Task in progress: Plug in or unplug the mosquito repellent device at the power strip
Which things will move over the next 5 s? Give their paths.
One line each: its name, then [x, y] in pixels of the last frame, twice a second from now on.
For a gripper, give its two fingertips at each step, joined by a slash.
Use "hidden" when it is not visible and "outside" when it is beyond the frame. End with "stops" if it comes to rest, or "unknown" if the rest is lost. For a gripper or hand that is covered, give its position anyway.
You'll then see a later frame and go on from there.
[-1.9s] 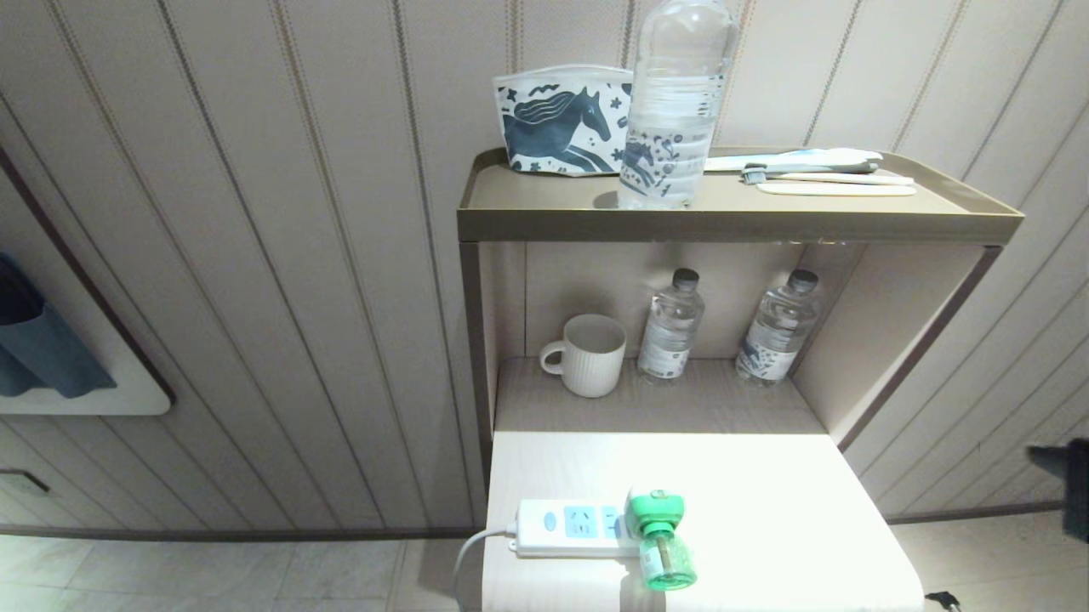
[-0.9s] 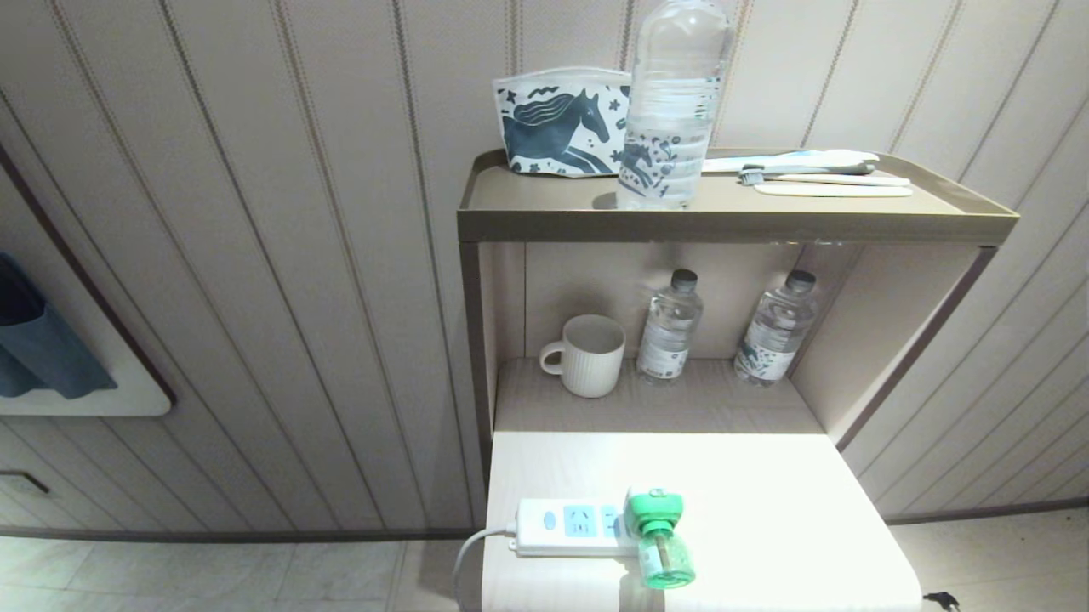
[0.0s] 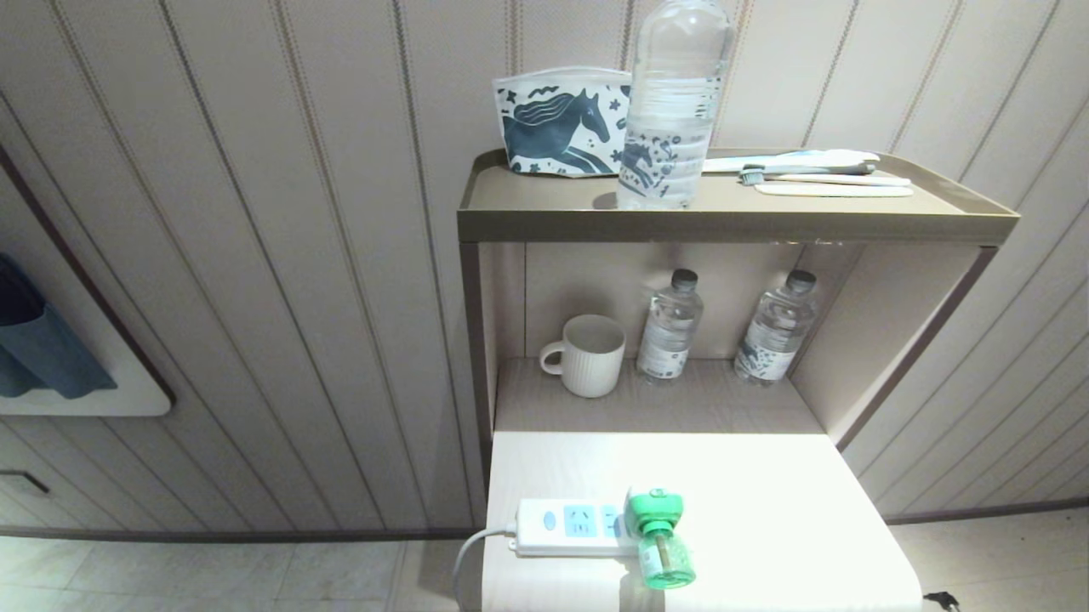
robot's right gripper: outside outside outside outside outside outside outside outside outside [898, 503]/[902, 501] [747, 527]/[803, 505]

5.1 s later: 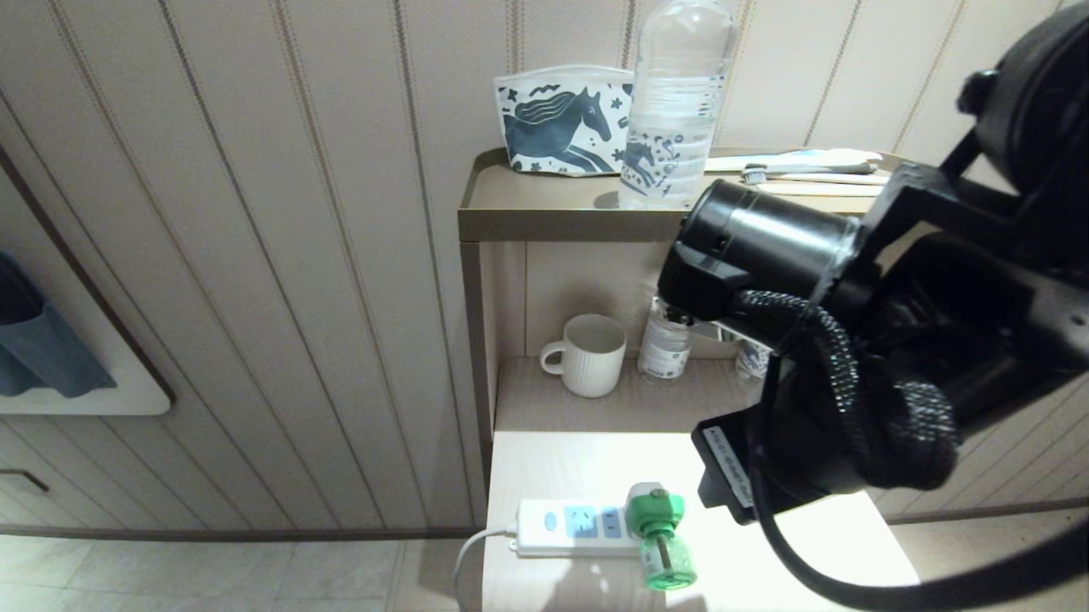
robot's left gripper: outside outside outside outside outside outside outside outside outside outside [31, 493]/[33, 493]
robot's right gripper: [716, 528]/[788, 500] [620, 535]/[723, 526] [624, 527]/[732, 516] [613, 541]/[719, 526] [621, 543]/[724, 527] [613, 551]/[712, 536] [612, 552]/[711, 536] [630, 552]/[696, 541] [637, 553]/[691, 544] [635, 555]/[689, 545] [635, 542]/[689, 533]

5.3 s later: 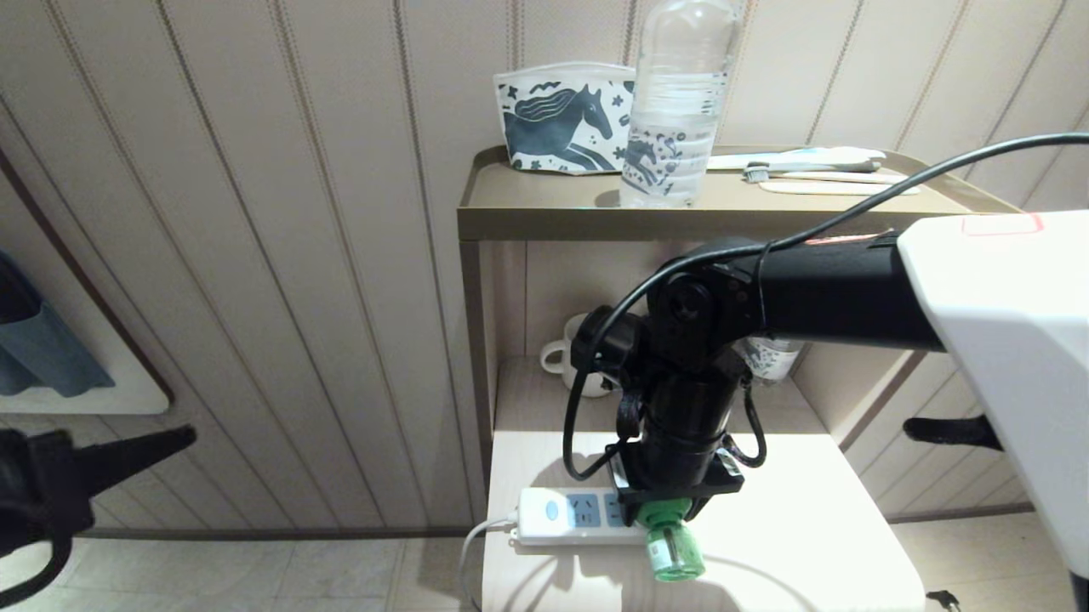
green mosquito repellent device: [669, 529] [665, 525] [660, 520] [655, 518] [651, 514] [654, 505] stops
white power strip: [597, 517] [594, 513] [590, 508] [588, 507] [586, 502] [588, 494] stops
robot's left gripper: [191, 435]/[193, 435] [322, 436]/[323, 435] [404, 458]/[405, 457] [480, 465]/[481, 464] [517, 487]/[518, 487] [542, 489]/[543, 489] [557, 491]/[559, 491] stops
robot's right gripper: [636, 540]/[690, 531] [632, 536]/[686, 528] [628, 532]/[682, 524] [625, 529]/[678, 522] [620, 525]/[672, 518] [624, 515]/[675, 510] stops

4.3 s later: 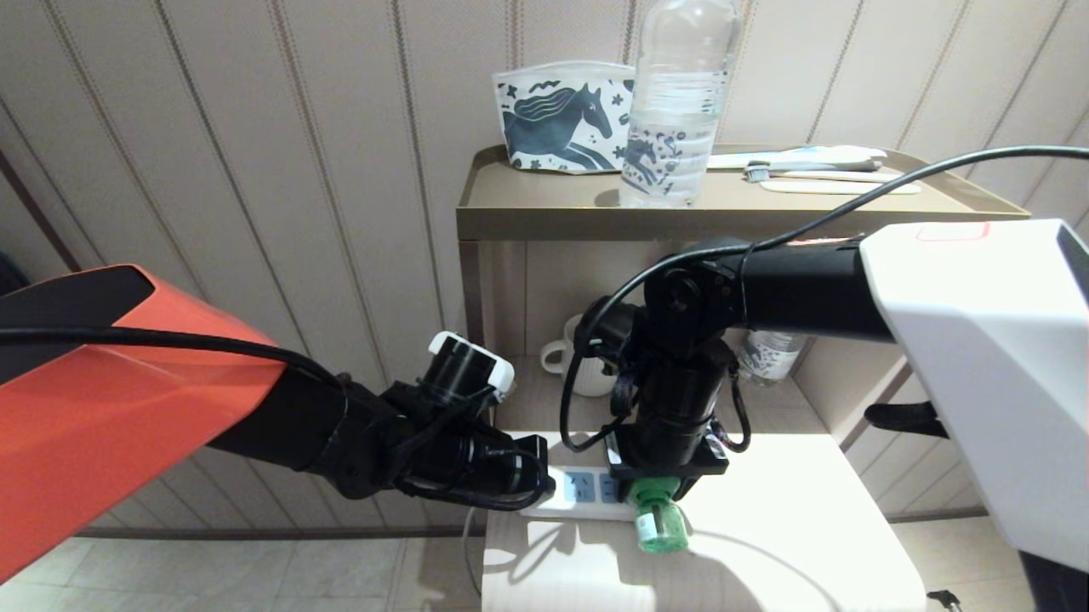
green mosquito repellent device: [657, 503] [658, 502] [658, 500] [660, 499] [661, 496] [660, 489] [655, 487] [650, 489] [656, 487] [689, 484] [708, 490]
robot's left gripper: [558, 488]/[560, 488] [555, 490]/[556, 490] [553, 496]/[554, 496] [560, 508]/[562, 507] [562, 514]/[564, 514] [563, 515]/[565, 515] [564, 518]/[566, 518] [563, 521]/[565, 521] [566, 516]/[567, 516] [563, 481]/[565, 481] [560, 481]/[561, 481]
robot's right gripper: [627, 515]/[678, 510] [626, 514]/[678, 510] [624, 512]/[675, 507] [623, 507]/[674, 503] [622, 503]/[674, 499] [616, 493]/[667, 489] [612, 489]/[663, 484] [606, 499]/[655, 490] [614, 486]/[665, 476] [651, 486]/[705, 475] [662, 499]/[717, 487]

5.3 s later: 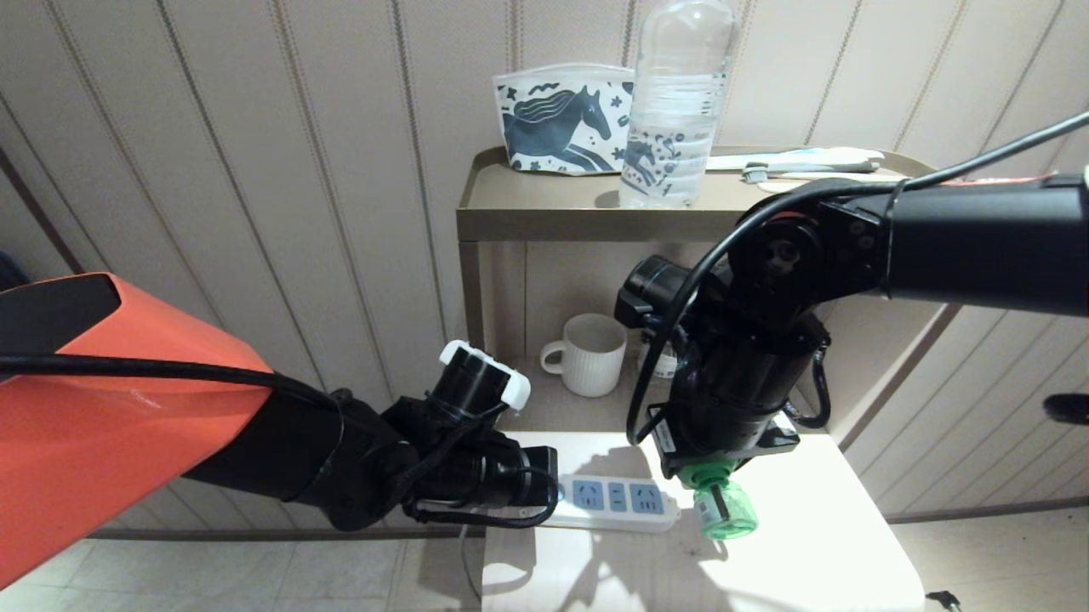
green mosquito repellent device: [716, 490] [747, 482] [774, 520] hidden hidden hidden hidden hidden hidden hidden hidden
robot's left gripper: [558, 489]/[560, 489] [525, 460]/[527, 460] [420, 452]/[422, 452] [275, 506]/[277, 506] [157, 574]/[159, 574] [54, 596]/[57, 596] outside outside outside outside outside
robot's right gripper: [675, 493]/[730, 483] [709, 470]/[764, 457] [730, 502]/[790, 485] [749, 517]/[809, 502] [744, 530]/[802, 517] [720, 503]/[777, 497] [706, 486]/[761, 480] [710, 480]/[765, 477] [713, 471]/[768, 469] [717, 468]/[772, 469] [726, 473]/[780, 475]

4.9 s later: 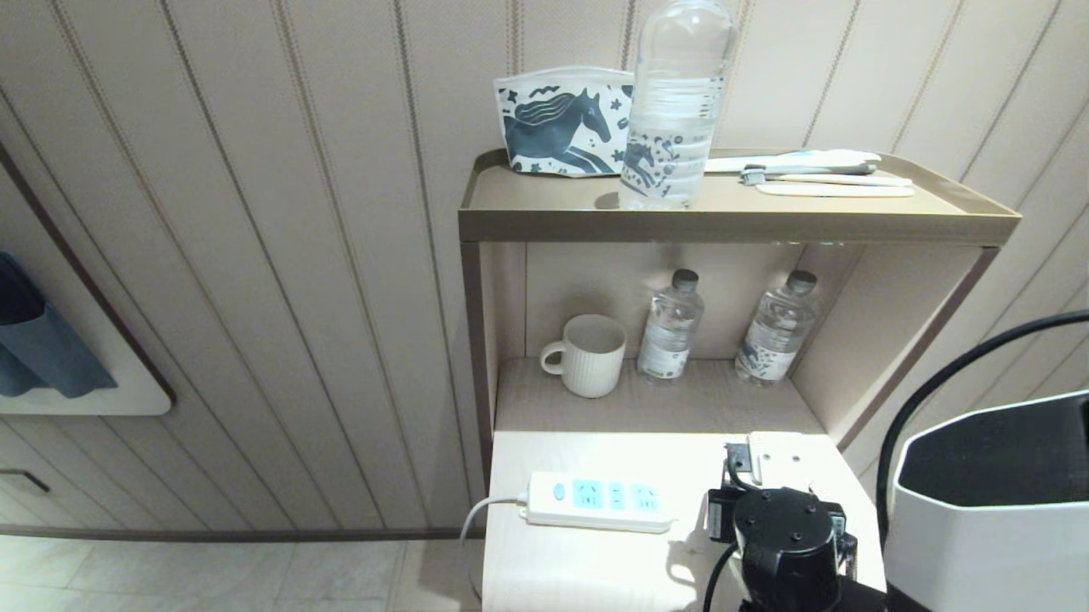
robot's right gripper: [729, 473]/[783, 475] [725, 471]/[779, 473] [726, 475]/[780, 476] [725, 470]/[780, 470] [731, 468]/[787, 467] [740, 458]/[798, 458] [757, 453]/[819, 453] [744, 443]/[804, 447] [732, 436]/[787, 444] [721, 421]/[775, 430] [714, 415]/[766, 425]

